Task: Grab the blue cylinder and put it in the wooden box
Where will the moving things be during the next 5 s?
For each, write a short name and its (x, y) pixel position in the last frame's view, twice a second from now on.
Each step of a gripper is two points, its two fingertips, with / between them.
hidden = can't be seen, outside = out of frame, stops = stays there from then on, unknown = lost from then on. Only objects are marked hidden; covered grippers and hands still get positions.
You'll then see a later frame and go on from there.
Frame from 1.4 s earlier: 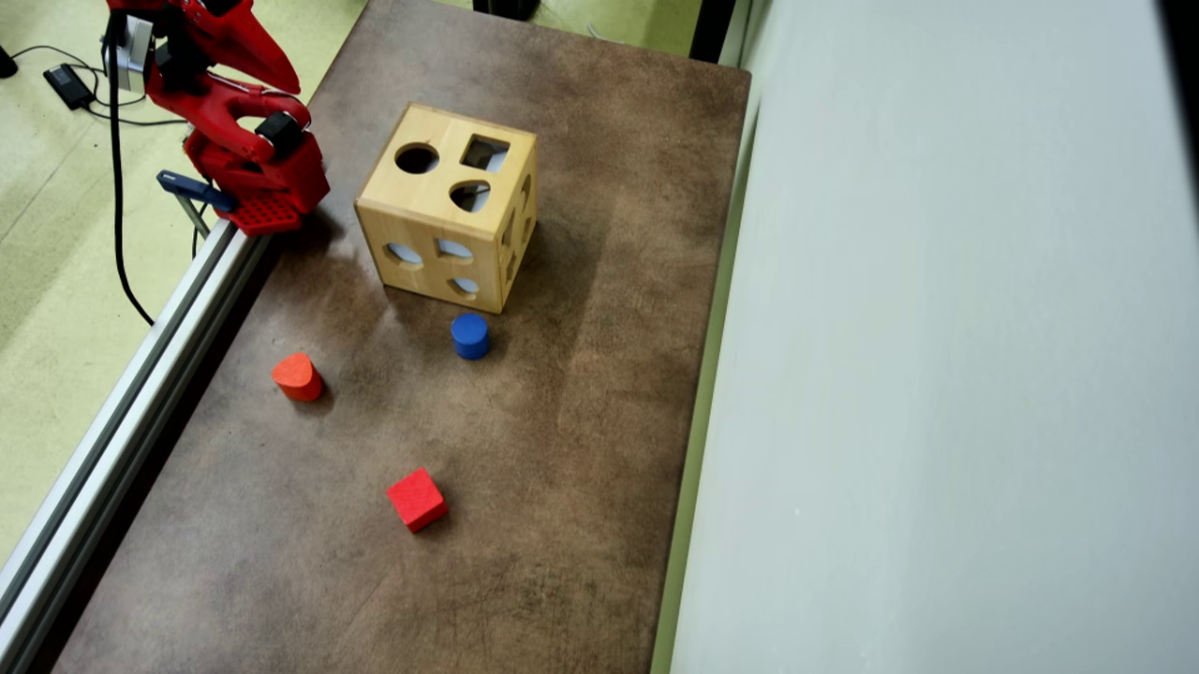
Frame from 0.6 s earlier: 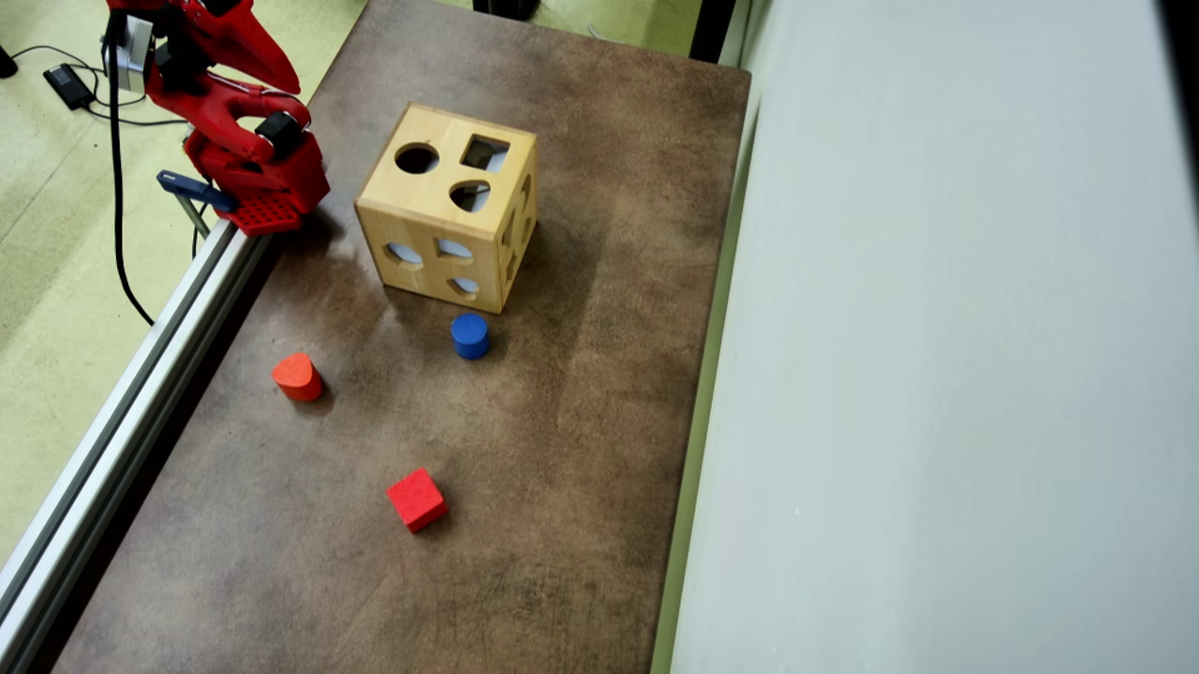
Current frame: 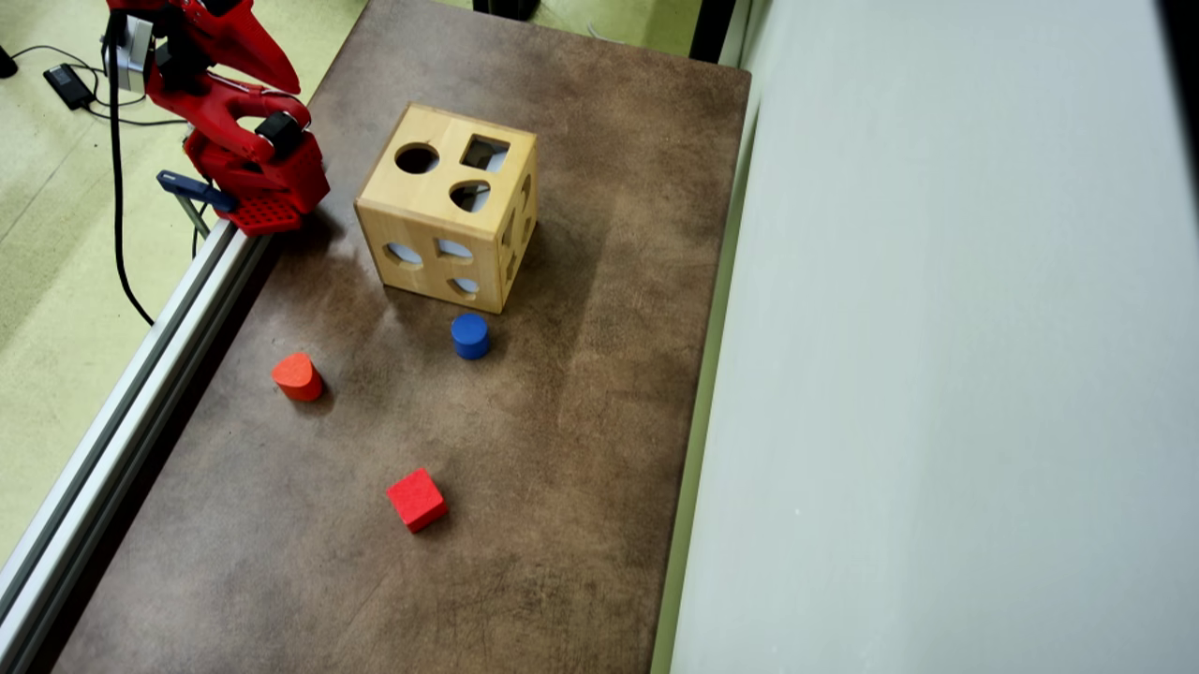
gripper: (316, 93)/(316, 93) (317, 93)/(316, 93) (387, 123)/(387, 123) (400, 315)/(399, 315) (459, 328)/(459, 328) (480, 309)/(480, 309) (478, 311)/(477, 312) (458, 299)/(431, 330) (443, 311)/(408, 346) (451, 325)/(417, 360) (456, 317)/(425, 353)

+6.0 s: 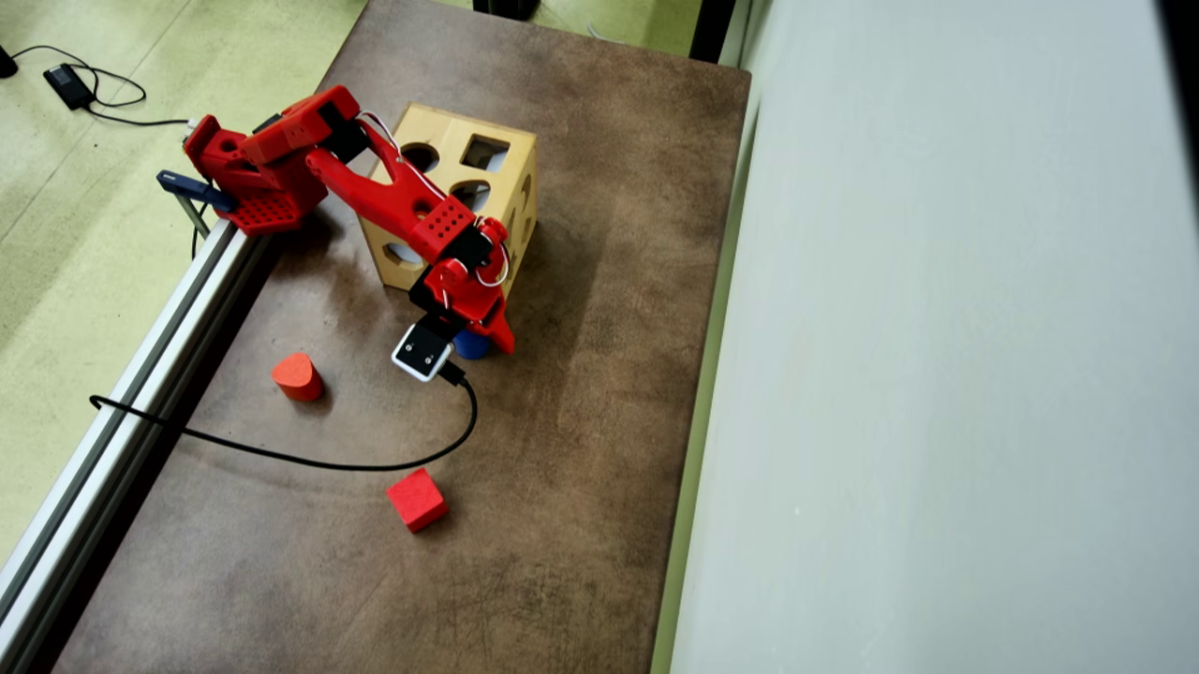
blue cylinder: (470, 337) (470, 337) (469, 337) (468, 337) (453, 298) (430, 209) (419, 175) (411, 158) (405, 144) stops
gripper: (456, 317)/(425, 353) (453, 320)/(421, 356) (454, 322)/(436, 341) (459, 327)/(443, 344) (456, 299)/(439, 317) (422, 206)/(403, 225) (430, 136)/(421, 156) (402, 137)/(394, 157) (395, 143)/(387, 163) (398, 146)/(390, 166) (403, 149)/(395, 168)

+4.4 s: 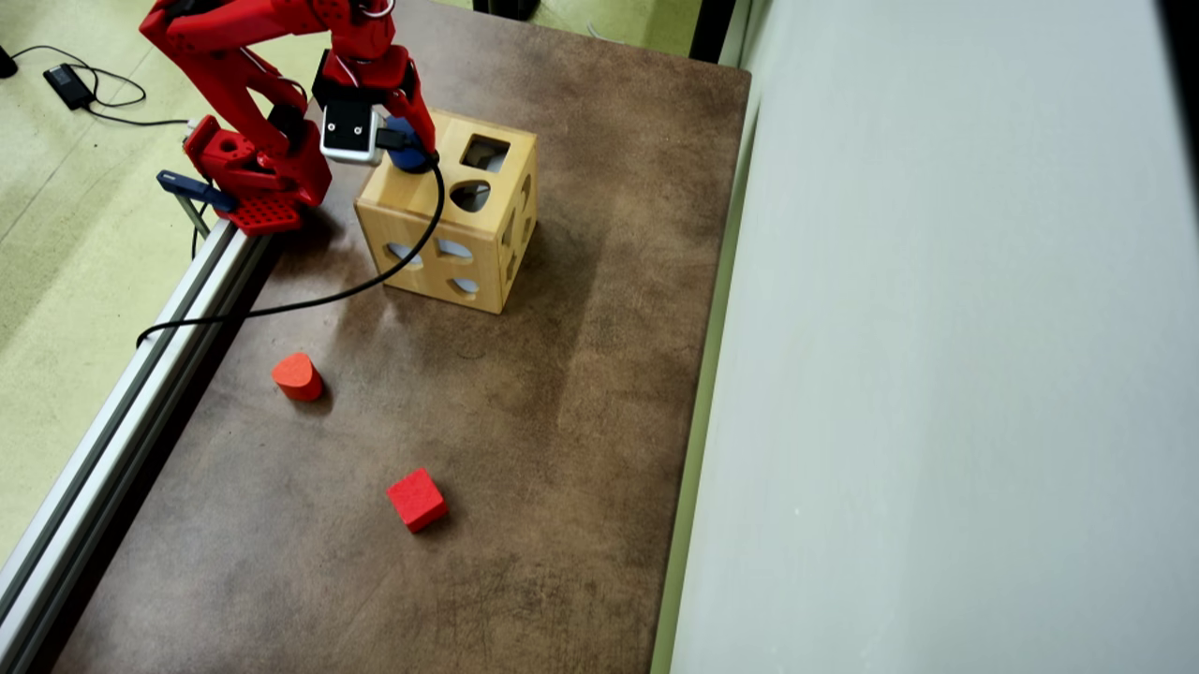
gripper: (395, 144)/(387, 164) (402, 148)/(394, 168) (405, 142)/(398, 162) (404, 142)/(398, 162) (403, 147)/(396, 167) (403, 147)/(396, 167) (403, 147)/(394, 171) (403, 146)/(391, 179) (360, 84)/(346, 119) (323, 59)/(307, 95) (318, 71)/(300, 96)

